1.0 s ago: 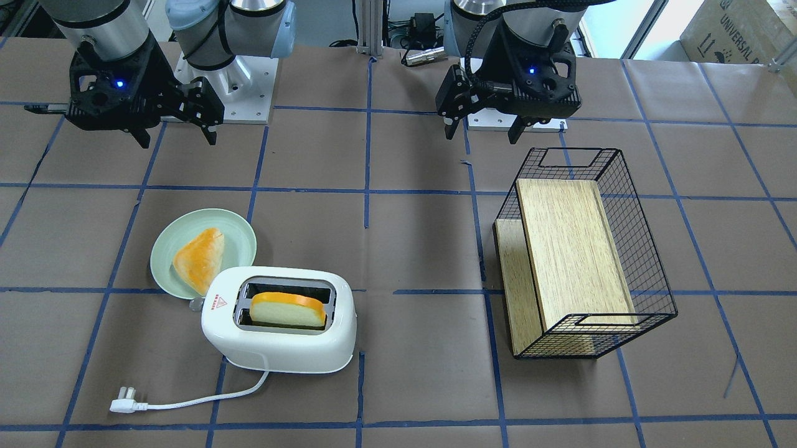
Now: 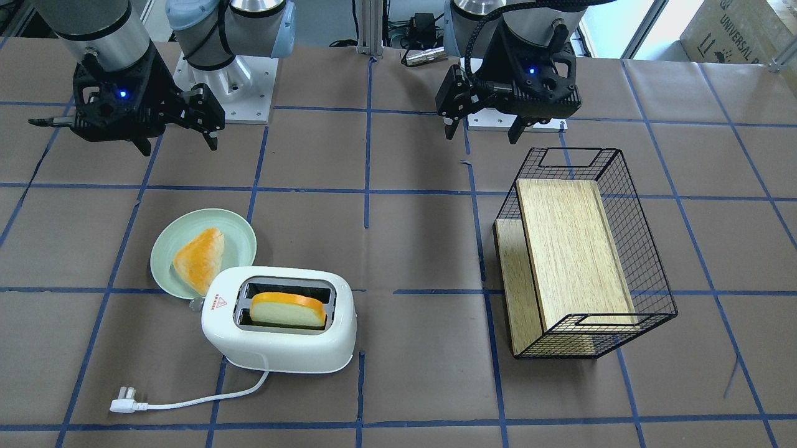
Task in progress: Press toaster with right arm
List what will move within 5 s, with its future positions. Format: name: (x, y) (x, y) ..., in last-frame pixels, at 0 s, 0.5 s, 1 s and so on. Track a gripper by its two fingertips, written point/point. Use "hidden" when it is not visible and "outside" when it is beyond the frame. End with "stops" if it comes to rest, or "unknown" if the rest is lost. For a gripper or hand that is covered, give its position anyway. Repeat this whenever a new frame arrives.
left gripper: (148, 154)/(214, 149) (143, 231)/(186, 214) (153, 288)/(175, 266) (164, 298)/(184, 278) (176, 308)/(193, 291) (185, 316)/(200, 301) (189, 321)/(204, 307) (191, 323)/(206, 309) (193, 325)/(208, 311) (193, 326)/(208, 312) (180, 318)/(203, 293)

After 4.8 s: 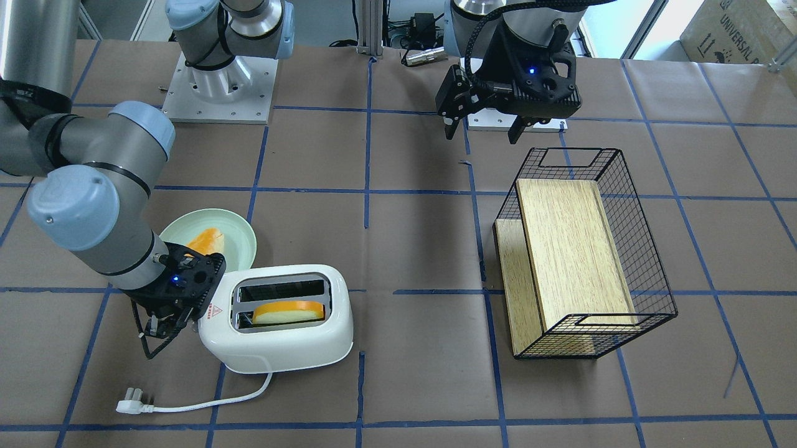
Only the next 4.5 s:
left gripper: (184, 326)/(203, 306) (169, 296)/(204, 260) (150, 245)/(204, 203) (144, 223)/(203, 188) (138, 201)/(202, 173) stops

